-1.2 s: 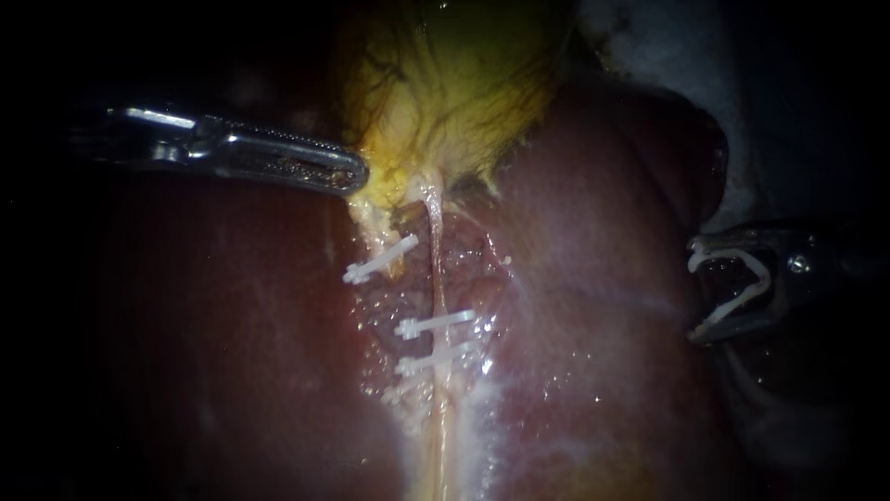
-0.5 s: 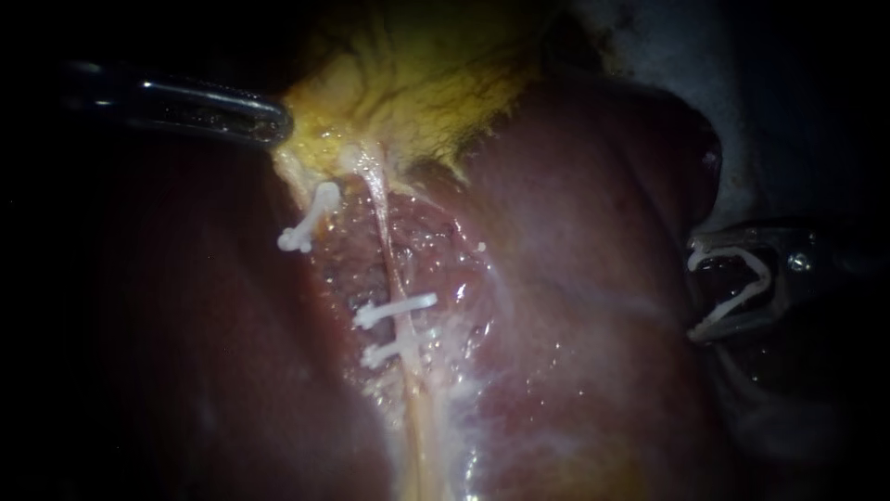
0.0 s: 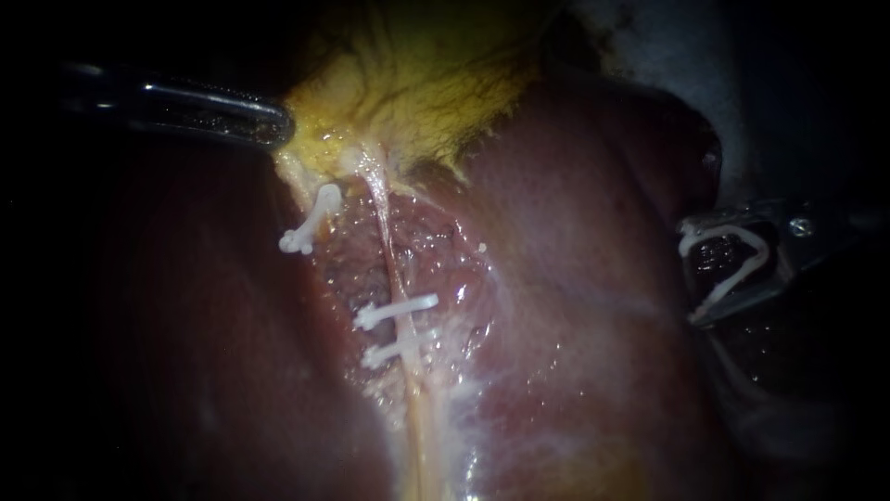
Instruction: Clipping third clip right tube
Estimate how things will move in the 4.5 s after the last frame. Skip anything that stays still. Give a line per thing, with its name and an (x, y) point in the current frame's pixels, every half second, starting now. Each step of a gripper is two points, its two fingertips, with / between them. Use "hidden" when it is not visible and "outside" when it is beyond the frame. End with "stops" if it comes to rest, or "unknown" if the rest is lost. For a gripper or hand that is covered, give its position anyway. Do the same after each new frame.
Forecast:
white surgical clip: (726, 259) (640, 270) (559, 245) (514, 222) (477, 232) (442, 237) (410, 236) (395, 246) (393, 252) (392, 253)
left gripper: (292, 122)/(286, 138) (295, 125)/(289, 141) (299, 127)/(293, 143) (302, 129)/(297, 146) (305, 131)/(299, 148) stops
right gripper: (681, 224)/(690, 323) (587, 244)/(606, 337) (503, 225)/(527, 310) (467, 202)/(481, 274) (435, 220)/(447, 280) (399, 232)/(414, 281) (362, 233)/(379, 275) (345, 240)/(353, 281) (342, 250)/(347, 284) (341, 255)/(343, 281)

